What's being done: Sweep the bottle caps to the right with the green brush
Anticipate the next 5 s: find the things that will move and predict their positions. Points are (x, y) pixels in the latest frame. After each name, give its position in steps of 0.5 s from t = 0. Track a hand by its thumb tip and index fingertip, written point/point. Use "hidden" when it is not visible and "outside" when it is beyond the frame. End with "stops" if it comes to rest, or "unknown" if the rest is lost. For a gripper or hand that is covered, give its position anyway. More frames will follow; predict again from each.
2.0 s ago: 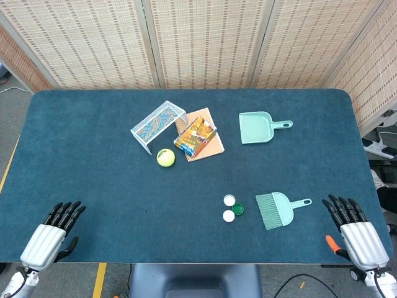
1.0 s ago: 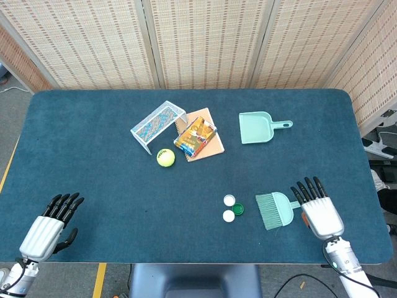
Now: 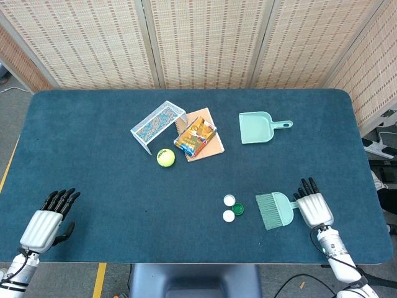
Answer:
green hand brush: (280, 209) (280, 210) (280, 211) (279, 212) (277, 211) (270, 210) (245, 210) (224, 213) (226, 210) (237, 206) (255, 198)
white bottle cap: (230, 200) (230, 200) (230, 200) (230, 200) (230, 200) (230, 200) (230, 200) hidden hidden hidden (239, 193)
white bottle cap: (229, 216) (229, 216) (229, 216) (229, 216) (229, 216) (229, 216) (229, 216) hidden hidden hidden (246, 209)
right robot hand: (303, 208)/(295, 194) (302, 208)/(293, 195) (301, 208)/(292, 196) (301, 208)/(292, 197) (301, 207)/(291, 197) (295, 205)/(284, 195) (270, 203)/(256, 194) (248, 205)/(240, 196) (246, 202)/(241, 194) (257, 196)/(253, 189) (276, 187)/(271, 183)

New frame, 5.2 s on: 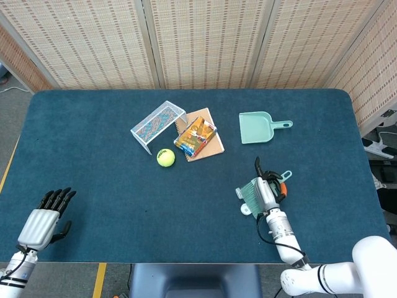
green hand brush: (262, 194) (281, 183) (279, 177) (257, 181) (228, 191) (232, 193) (250, 190) (272, 186) (297, 181) (301, 178) (281, 176)
white bottle cap: (239, 193) (230, 197) (228, 199) (228, 199) hidden hidden hidden (257, 195) (281, 189) (294, 186) hidden
white bottle cap: (246, 209) (246, 209) (246, 210) (246, 210) hidden hidden hidden hidden (290, 204) (295, 204) (295, 204)
right robot hand: (283, 184)/(279, 181) (300, 174)/(295, 172) (300, 171)/(295, 166) (280, 176)/(273, 168) (250, 185)/(242, 178) (251, 184)/(247, 181) (269, 179)/(265, 178) (291, 176)/(287, 174) (315, 173)/(311, 171) (322, 171)/(314, 167) (308, 168)/(294, 159)

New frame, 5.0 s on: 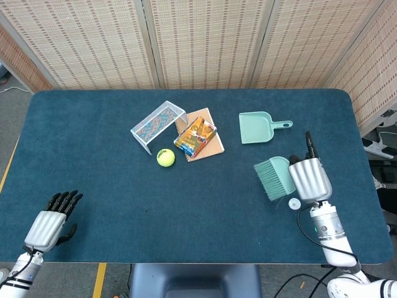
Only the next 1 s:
green hand brush: (281, 176) (255, 198) (254, 208)
right robot hand: (308, 168)/(294, 159) (278, 190)/(266, 182) (273, 203)/(262, 195)

